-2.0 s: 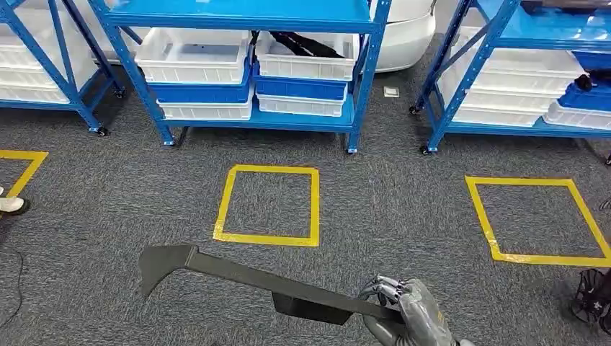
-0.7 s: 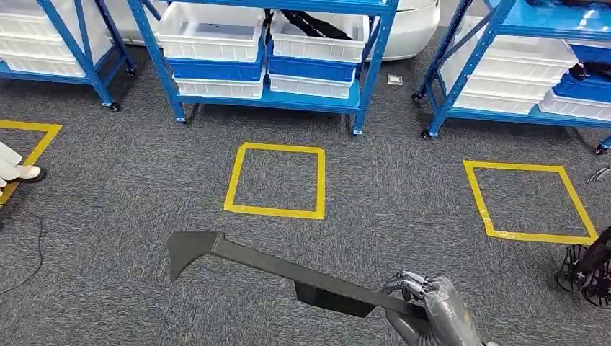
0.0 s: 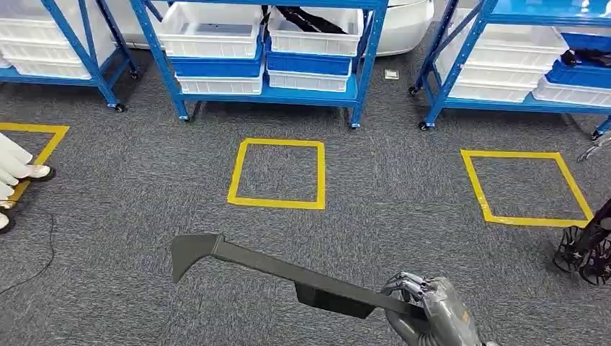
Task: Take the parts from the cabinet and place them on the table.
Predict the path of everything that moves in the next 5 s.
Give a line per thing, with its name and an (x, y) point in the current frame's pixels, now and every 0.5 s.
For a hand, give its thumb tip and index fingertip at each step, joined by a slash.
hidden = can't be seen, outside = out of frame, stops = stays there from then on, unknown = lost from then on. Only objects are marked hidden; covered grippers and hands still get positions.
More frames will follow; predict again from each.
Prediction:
black plastic panel with cutouts: (306, 279) (305, 281) (304, 280) (305, 279) (302, 273) (300, 271) (300, 277) (298, 284) (294, 289) (291, 294) (287, 299)
right robot hand: (390, 310)/(382, 293) (388, 311)/(381, 294) (386, 310)/(379, 293) (386, 311)/(380, 293) (384, 304)/(377, 286) (382, 302)/(376, 284) (387, 307)/(383, 289) (389, 312)/(385, 292) (390, 319)/(385, 299) stops

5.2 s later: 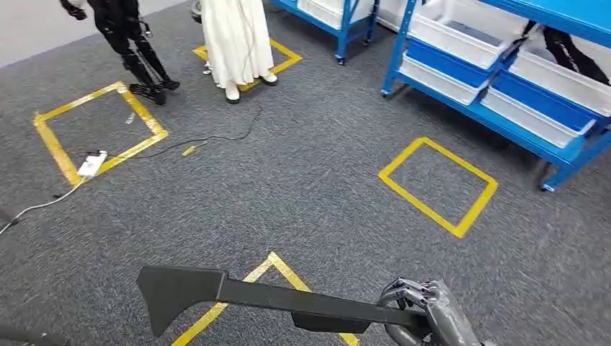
black plastic panel with cutouts: (284, 302) (281, 303) (281, 306) (283, 309) (282, 313) (284, 322) (292, 313) (300, 309) (369, 280) (438, 252) (489, 229)
right robot hand: (387, 323)/(379, 302) (385, 321)/(376, 301) (385, 324)/(376, 303) (384, 326)/(376, 305) (385, 331)/(378, 310) (390, 340)/(384, 316) (395, 338)/(389, 316) (404, 336)/(397, 314) (449, 320)/(447, 300) (495, 304)/(497, 286) (527, 291)/(533, 274)

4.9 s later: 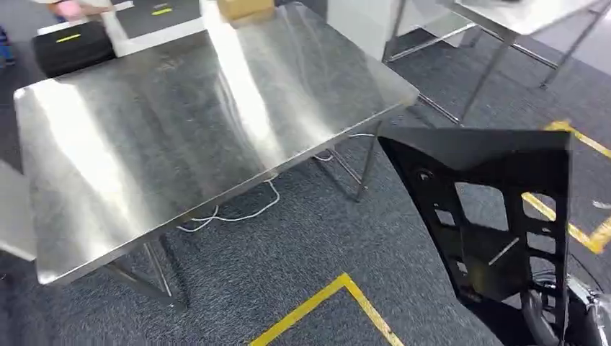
black plastic panel with cutouts: (494, 229) (470, 227) (447, 226) (409, 208) (411, 196) (431, 164) (481, 149) (526, 167) (571, 185) (582, 187) (586, 185)
right robot hand: (531, 291)/(537, 274) (509, 291)/(516, 274) (488, 291)/(494, 274) (458, 270)/(466, 251) (462, 253)/(469, 240) (476, 216)/(489, 205) (514, 178)/(529, 166) outside outside outside outside

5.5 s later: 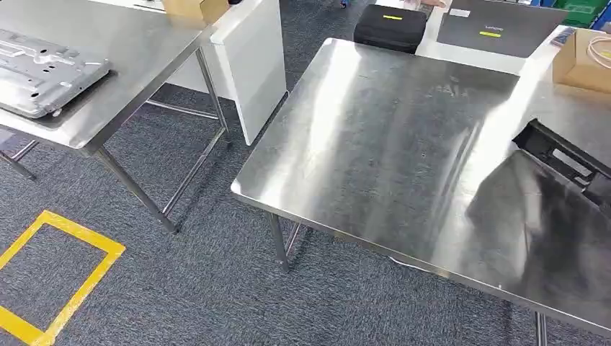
black plastic panel with cutouts: (590, 184) (599, 200) (607, 221) (608, 227) stops

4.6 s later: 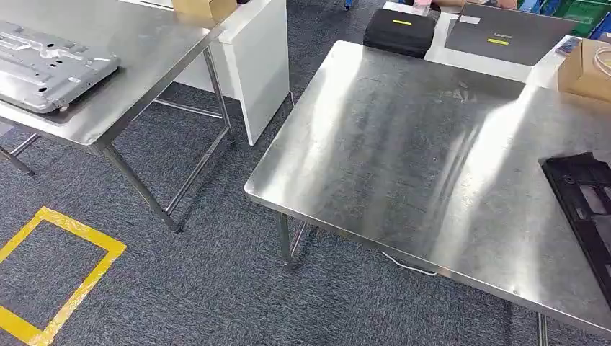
black plastic panel with cutouts: (608, 227) (608, 227) (608, 227) (608, 227) (609, 235) (610, 244) hidden hidden hidden hidden hidden

